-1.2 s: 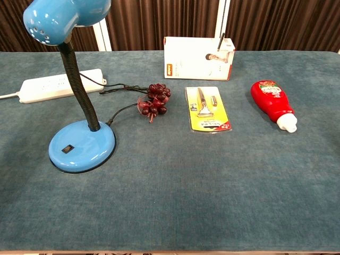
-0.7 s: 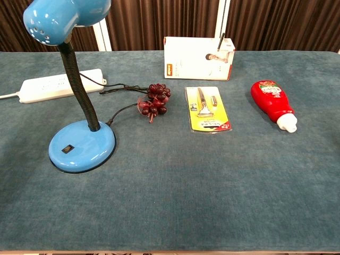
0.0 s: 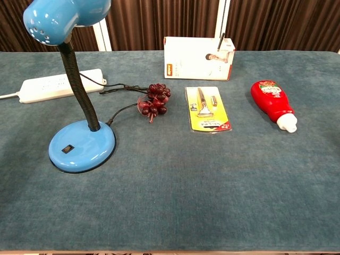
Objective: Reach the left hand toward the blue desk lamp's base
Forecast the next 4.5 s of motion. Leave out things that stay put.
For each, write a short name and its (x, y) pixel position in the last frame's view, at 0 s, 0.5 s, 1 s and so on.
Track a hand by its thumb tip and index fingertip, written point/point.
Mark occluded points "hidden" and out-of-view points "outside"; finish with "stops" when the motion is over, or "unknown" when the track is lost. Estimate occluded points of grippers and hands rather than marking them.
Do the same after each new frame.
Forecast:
left robot hand: outside outside (0, 133)/(12, 105) (8, 157)/(39, 129) (22, 166)/(57, 139) (31, 169)/(68, 144) (35, 173)/(71, 148) outside outside outside

